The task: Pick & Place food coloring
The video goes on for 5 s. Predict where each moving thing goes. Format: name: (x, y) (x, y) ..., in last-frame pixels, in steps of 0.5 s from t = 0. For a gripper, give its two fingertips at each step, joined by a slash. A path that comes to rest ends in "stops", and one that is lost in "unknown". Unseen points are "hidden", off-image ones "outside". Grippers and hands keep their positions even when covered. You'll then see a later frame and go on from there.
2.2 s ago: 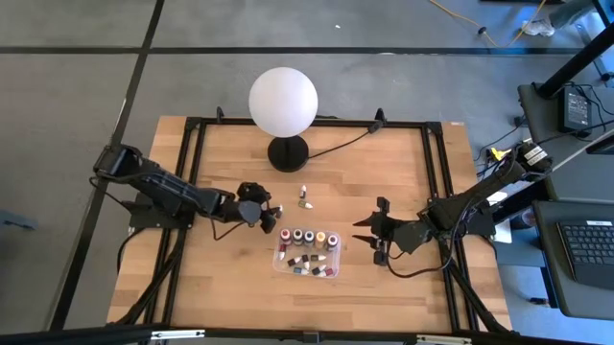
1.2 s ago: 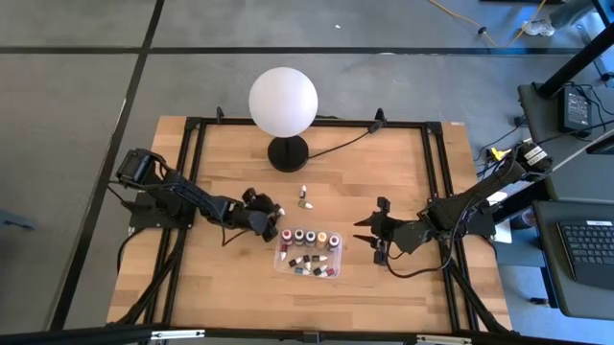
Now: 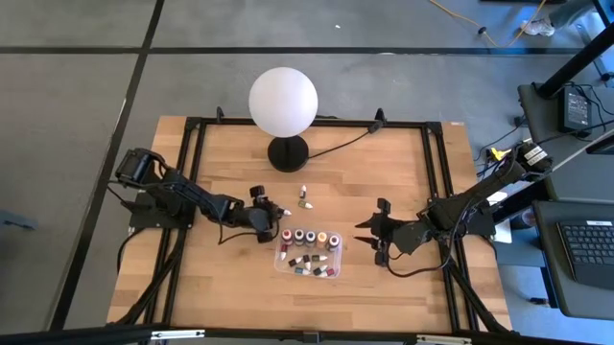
pink food coloring bottle: (284, 212) (284, 213) (285, 214) (279, 213) (279, 219) (296, 250) hidden hidden (289, 256) stops
robot's left gripper: (276, 207)/(278, 217) (280, 211)/(280, 220) (280, 214)/(280, 219) (273, 211)/(273, 215) (274, 213)/(273, 218) (295, 251)/(294, 256) (294, 256)/(294, 261) (295, 255)/(294, 263) (296, 238)/(295, 247) (288, 202)/(288, 210) (286, 174)/(289, 183)
robot's right gripper: (355, 237)/(356, 227) (355, 237)/(356, 227) (355, 237)/(356, 227) (355, 237)/(356, 227) (354, 234)/(355, 223) (352, 226)/(354, 216) (353, 229)/(354, 219) (354, 228)/(355, 218) (348, 217)/(346, 207) (340, 189)/(339, 179) (341, 186)/(341, 176)

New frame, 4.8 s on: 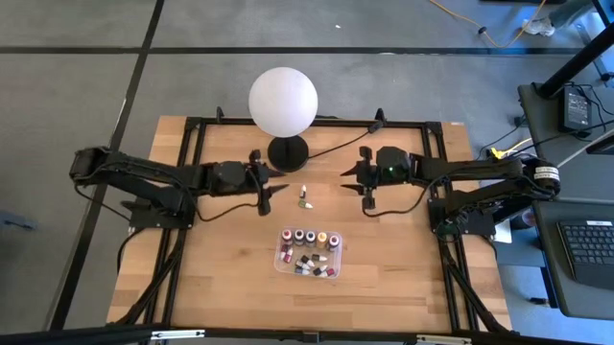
dark brown food coloring bottle: (303, 192) (303, 192) (303, 192) (303, 192) (303, 192) hidden hidden hidden hidden hidden (304, 217)
robot's left gripper: (287, 177)/(289, 187) (286, 175)/(289, 185) (287, 181)/(290, 194) (287, 182)/(291, 192) (293, 174)/(301, 181) (298, 180)/(307, 186) (298, 186)/(307, 191) (297, 190)/(306, 195) (299, 192)/(303, 194) (295, 182)/(299, 184) (306, 216)/(306, 220)
robot's right gripper: (341, 186)/(341, 176) (340, 185)/(340, 176) (340, 184)/(341, 174) (341, 178)/(342, 169) (342, 172)/(345, 162) stops

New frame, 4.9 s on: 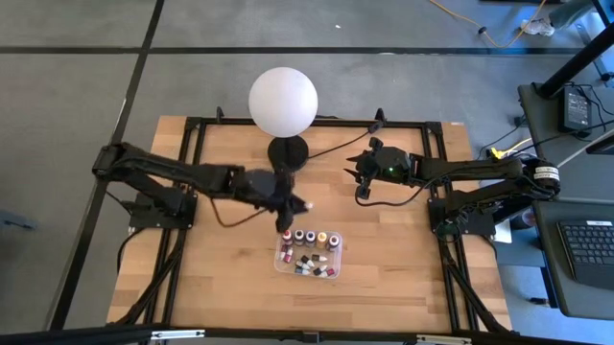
dark brown food coloring bottle: (305, 207) (300, 255) hidden hidden hidden hidden (295, 259) stops
robot's left gripper: (306, 203)/(308, 208) (302, 249)/(302, 255) (301, 259)/(301, 265) (301, 259)/(301, 265) (301, 258)/(302, 266) (304, 231)/(306, 240) (291, 186)/(293, 195) (288, 184)/(290, 193) (287, 179)/(289, 187) stops
robot's right gripper: (344, 169)/(347, 160) (344, 169)/(347, 160) (344, 170)/(347, 161) (345, 171)/(347, 161) (345, 171)/(347, 161) (338, 180)/(339, 171) (319, 194)/(320, 186) (300, 203)/(301, 194) (306, 209)/(308, 194) (308, 214)/(309, 200) (309, 211)/(309, 203)

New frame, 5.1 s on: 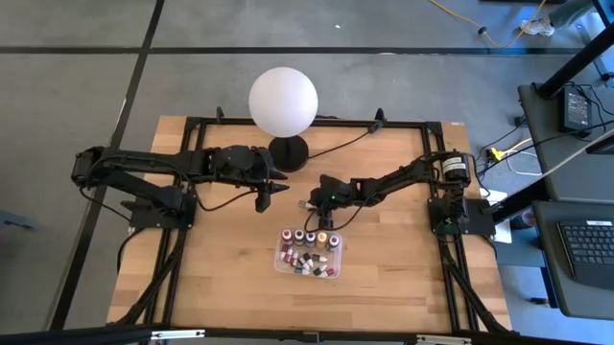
olive green food coloring bottle: (305, 204) (314, 192) (328, 197) (335, 230) (327, 253) (326, 257) (325, 260) stops
robot's left gripper: (287, 179)/(289, 187) (287, 179)/(289, 187) (288, 178)/(288, 187) (288, 176)/(288, 186) (284, 179)/(284, 188) (282, 181)/(282, 190) (282, 181)/(282, 190) (282, 181)/(282, 190) (280, 178)/(281, 187) (278, 168)/(277, 177) (269, 163)/(269, 171)
robot's right gripper: (309, 209)/(309, 202) (310, 204)/(310, 201) (332, 188)/(333, 185) (345, 243)/(345, 239) (336, 260)/(336, 256) (324, 265)/(323, 260) (325, 267)/(324, 262) (327, 266)/(327, 260) (328, 253)/(328, 246) (338, 212)/(338, 206) (346, 196)/(347, 191)

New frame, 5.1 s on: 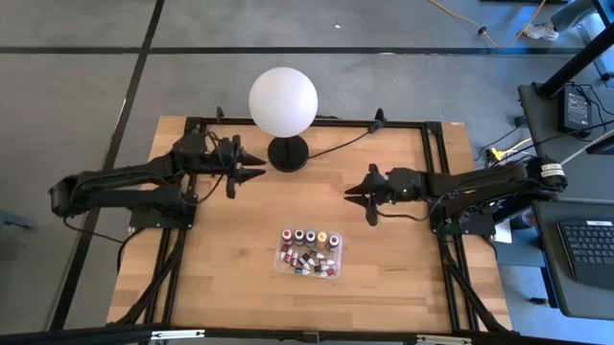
robot's left gripper: (266, 163)/(266, 171) (259, 164)/(259, 171) (250, 160)/(250, 167) (242, 161)/(242, 167) (234, 154)/(236, 160) stops
robot's right gripper: (344, 199)/(345, 193) (351, 202)/(350, 197) (362, 198)/(362, 193) (369, 187)/(369, 182) (378, 182)/(379, 177) (387, 182)/(387, 177) stops

